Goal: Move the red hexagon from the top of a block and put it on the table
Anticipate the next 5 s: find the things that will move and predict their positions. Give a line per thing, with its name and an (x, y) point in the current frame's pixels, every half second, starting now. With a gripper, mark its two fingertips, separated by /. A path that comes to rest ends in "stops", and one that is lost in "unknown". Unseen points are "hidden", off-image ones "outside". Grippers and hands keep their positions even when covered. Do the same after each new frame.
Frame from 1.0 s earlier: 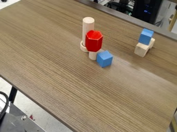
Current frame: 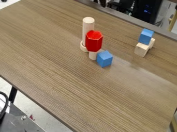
red hexagonal block: (94, 41) (94, 41) (94, 41) (94, 41) (94, 41) (94, 41) (94, 41) (96, 39) (101, 34) (111, 27) (120, 40)
black robot gripper: (104, 7)/(131, 10) (97, 10)/(123, 13) (89, 19)/(113, 21) (86, 28)/(109, 29) (85, 33)/(107, 33) (84, 37)/(106, 37) (86, 37)/(105, 37) (89, 36)/(105, 35) (93, 29)/(110, 28) (101, 22)/(121, 21) (111, 34)/(130, 37)

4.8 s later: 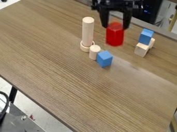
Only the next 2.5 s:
red hexagonal block: (115, 34) (129, 50) (137, 61) (136, 64) stops
black robot gripper: (105, 28)/(125, 29) (120, 43)/(138, 49) (129, 54)/(146, 62) (127, 57)/(149, 66) (127, 37)/(150, 45) (126, 17)/(150, 25)

